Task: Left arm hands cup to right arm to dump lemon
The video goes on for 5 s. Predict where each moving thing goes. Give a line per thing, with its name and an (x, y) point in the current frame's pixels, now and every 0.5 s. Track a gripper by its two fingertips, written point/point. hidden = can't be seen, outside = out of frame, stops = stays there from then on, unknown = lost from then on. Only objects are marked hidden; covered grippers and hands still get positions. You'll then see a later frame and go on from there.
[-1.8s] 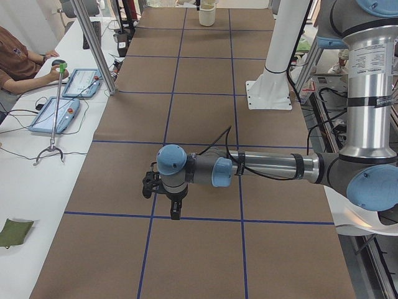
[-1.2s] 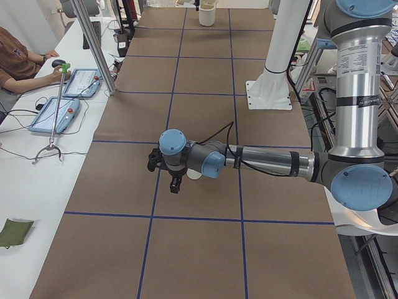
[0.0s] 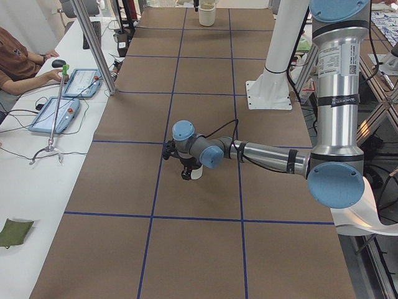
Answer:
white mug: (195, 171) (196, 166) (193, 151) (185, 118) (181, 99) (177, 86) (176, 76) (181, 73) (186, 73) (190, 73) (193, 72)
robot's left gripper: (189, 178)/(193, 166) (191, 175)/(191, 174) (194, 158)/(194, 157) (184, 124)/(184, 123) (182, 94)/(181, 93) (177, 83)/(177, 83) (178, 78)/(178, 77) (185, 74)/(184, 74) (191, 74)/(191, 74) (194, 74)/(193, 74) (197, 74)/(197, 73)
robot's right gripper: (197, 13)/(196, 9) (197, 13)/(195, 9) (194, 13)/(193, 10) (190, 23)/(187, 20) (183, 36)/(180, 33) (190, 56)/(186, 50) (200, 70)/(196, 63) (200, 77)/(197, 69) stops

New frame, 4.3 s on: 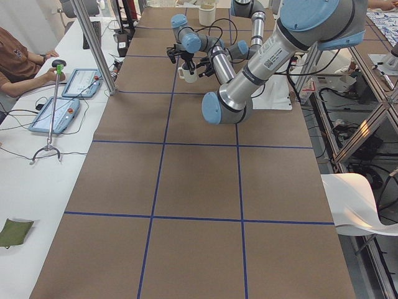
white mug: (189, 73) (192, 73) (195, 72) (196, 71) (196, 71) (196, 68) (196, 60) (195, 49) (194, 31) (193, 13) (200, 8)
robot's left gripper: (192, 75)/(192, 74) (196, 74)/(195, 73) (198, 73)/(198, 73) (200, 73)/(200, 72) (200, 71)/(200, 71) (200, 70)/(199, 67) (192, 61)/(187, 51) (188, 63)/(183, 52) (188, 65)/(183, 54) stops
robot's right gripper: (199, 77)/(196, 69) (199, 78)/(196, 70) (199, 78)/(196, 70) (199, 78)/(196, 70) (199, 78)/(196, 70) (199, 78)/(196, 71) (197, 73)/(194, 66) (195, 53)/(193, 48) (201, 27)/(199, 25) (206, 14)/(204, 13) (208, 6)/(207, 8)

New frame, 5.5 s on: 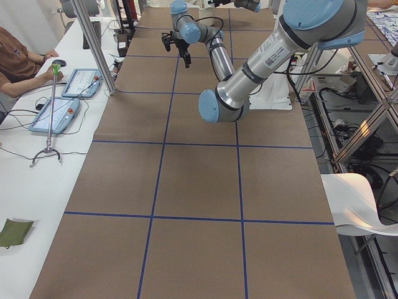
robot's left gripper: (187, 68)/(182, 58) (188, 68)/(183, 58) (187, 67)/(183, 56) (187, 66)/(182, 55) (187, 64)/(182, 53) (186, 60)/(181, 49) stops
robot's right gripper: (208, 3)/(207, 7) outside/(209, 5) outside/(207, 7) outside/(204, 6) outside/(203, 5) outside/(204, 3) outside/(207, 0) outside outside/(205, 3) outside/(201, 6) (195, 2)/(197, 10)

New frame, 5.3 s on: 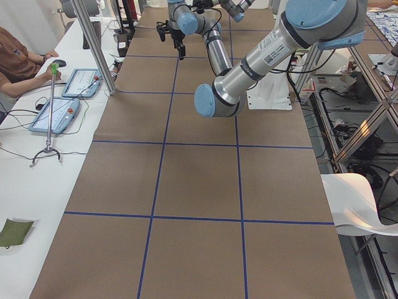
robot's left gripper: (181, 60)/(177, 50) (176, 64)/(172, 53) (175, 62)/(170, 52) (174, 56)/(170, 47) (180, 55)/(177, 46) (182, 59)/(179, 51) (183, 61)/(180, 54) (183, 62)/(181, 57) stops
robot's right gripper: (188, 9)/(190, 15) (175, 26)/(176, 26) (170, 52)/(172, 48) (176, 66)/(178, 59) (179, 72)/(180, 65) (178, 72)/(179, 64) (177, 69)/(178, 62) stops

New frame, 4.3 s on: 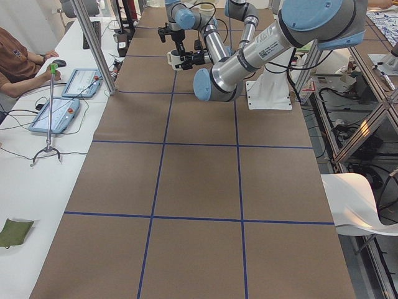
white mug: (177, 60) (177, 58) (177, 55) (177, 53) (173, 56) (173, 72) (178, 117) (185, 142) (192, 166) (193, 169) (193, 172)
robot's left gripper: (183, 61)/(181, 58) (183, 61)/(181, 58) (182, 59)/(182, 59) (180, 54)/(180, 53) (174, 45)/(174, 45) (176, 72)/(176, 72) (177, 118)/(177, 118) (187, 156)/(187, 155) (191, 170)/(191, 169) (194, 173)/(193, 172) (184, 173)/(184, 158)
robot's right gripper: (176, 68)/(177, 60) (176, 67)/(177, 60) (177, 67)/(178, 60) (180, 68)/(181, 60) (181, 71)/(181, 63) (170, 67)/(171, 59) (165, 56)/(165, 49) (168, 48)/(168, 41) (171, 46)/(171, 38) (172, 42)/(172, 35) (176, 33)/(176, 26)

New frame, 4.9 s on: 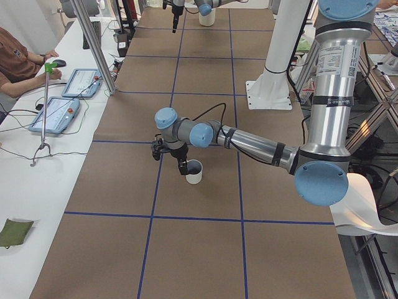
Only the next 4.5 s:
robot's left gripper: (187, 174)/(185, 160) (171, 176)/(174, 158) (163, 198)/(168, 178) (162, 199)/(165, 178) (161, 197)/(163, 175) (162, 199)/(164, 178) (163, 199)/(165, 177) (166, 200)/(168, 178) stops
robot's right gripper: (175, 34)/(176, 28) (185, 20)/(185, 13) (200, 9)/(199, 4) (203, 9)/(203, 4) (202, 10)/(203, 5) (201, 10)/(201, 6) (201, 11)/(201, 7) (200, 11)/(200, 6) (201, 14)/(200, 9) (200, 16)/(200, 11)

